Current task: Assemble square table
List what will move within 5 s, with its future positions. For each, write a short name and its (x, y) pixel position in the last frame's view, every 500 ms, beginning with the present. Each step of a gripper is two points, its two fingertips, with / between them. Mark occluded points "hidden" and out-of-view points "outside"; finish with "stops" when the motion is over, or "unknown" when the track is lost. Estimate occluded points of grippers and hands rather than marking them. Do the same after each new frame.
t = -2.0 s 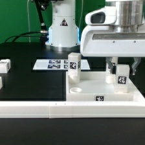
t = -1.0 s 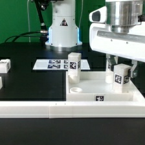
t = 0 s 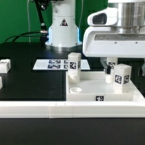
white square tabletop: (98, 89) (98, 89) (98, 89) (98, 89) (98, 89) (97, 88) (92, 86) (90, 86) stops
white table leg: (122, 79) (122, 79) (122, 79) (122, 79) (122, 79) (121, 79) (114, 78) (111, 78) stops
white table leg: (75, 65) (75, 65) (75, 65) (75, 65) (75, 65) (75, 65) (77, 62) stops
gripper: (111, 73)/(138, 75) (111, 75)/(135, 73) (112, 76)/(133, 72) (116, 76)/(128, 73) (118, 75)/(126, 73) (116, 74)/(128, 74) (110, 73)/(121, 75) (104, 72)/(121, 75) (100, 59)/(127, 61) (87, 53)/(114, 54) (71, 53)/(97, 53)

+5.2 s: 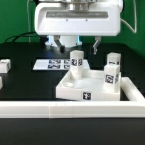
gripper: (64, 53)/(90, 53) (46, 54)/(71, 55) (4, 55)/(29, 56) outside/(13, 55) outside/(6, 58) outside/(5, 58) outside/(9, 59) outside/(13, 62) outside/(12, 60) outside/(9, 61) outside/(6, 60)

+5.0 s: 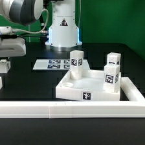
white table leg: (4, 66) (4, 66) (4, 66) (4, 66) (4, 66) (4, 66) (5, 65) (8, 54) (10, 53) (18, 49) (19, 46)
gripper: outside/(6, 60) outside/(10, 61) outside/(14, 61) outside/(12, 63) outside/(13, 68) outside/(8, 68) outside/(8, 68) (4, 54)/(13, 53) (3, 57)/(12, 56) (14, 51)/(24, 50) (13, 47)/(23, 46)

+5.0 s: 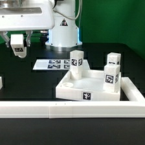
white table leg: (19, 46) (28, 48) (38, 49) (47, 51) (52, 52) (57, 54) (60, 56) (63, 59) (64, 64) (65, 68) (66, 70)
gripper: (13, 47)/(23, 46) (21, 47)/(32, 46) (42, 52)/(53, 51) (38, 49)/(50, 50) (51, 49)/(63, 49) (51, 51)/(63, 51) (55, 53)/(67, 53) (57, 56)/(69, 56) (58, 60)/(70, 61) (60, 62)/(71, 63) (61, 67)/(72, 68)

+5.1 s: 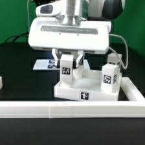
white square tabletop: (89, 86) (88, 86) (86, 86) (81, 85) (80, 85) (80, 85) (80, 85) (80, 85) (80, 85) (80, 85) (82, 85)
white table leg: (110, 79) (108, 78) (107, 78) (102, 78) (101, 77) (101, 77) (101, 77) (101, 77) (101, 77) (101, 77) (103, 77)
white table leg: (77, 62) (76, 62) (74, 62) (69, 62) (68, 62) stops
white table leg: (114, 65) (112, 65) (110, 65) (105, 64) stops
white table leg: (67, 71) (65, 72) (64, 73) (59, 73) (58, 72) (58, 72) (58, 72) (58, 72) (58, 72) (58, 72) (59, 72)
gripper: (61, 67)/(72, 68) (61, 70)/(72, 71) (58, 70)/(69, 71) (52, 70)/(64, 71) (47, 71)/(70, 73) (43, 65)/(68, 67) (42, 62)/(68, 63) (48, 67)/(74, 65) (47, 67)/(72, 66) (46, 68)/(71, 67) (49, 68)/(74, 68)

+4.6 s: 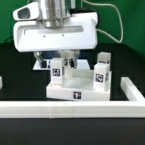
white square tabletop: (80, 85) (82, 85) (83, 85) (85, 85) (89, 84) (92, 83) stops
white table leg: (101, 77) (104, 77) (105, 77) (107, 76) (112, 75) (115, 73) stops
white table leg: (104, 64) (104, 64) (104, 64) (105, 63) (105, 62) (104, 61) (103, 61) stops
white table leg: (58, 72) (60, 72) (61, 72) (63, 72) (69, 73) (73, 73) (74, 73) (74, 73) stops
gripper: (46, 68)/(71, 67) (51, 68)/(71, 68) (56, 68)/(67, 68) (57, 68)/(67, 69) (65, 68)/(72, 70) (70, 68)/(74, 71) (70, 67)/(80, 72) (67, 68)/(86, 71) (66, 70)/(91, 69) (62, 71)/(85, 68) (68, 70)/(79, 69)

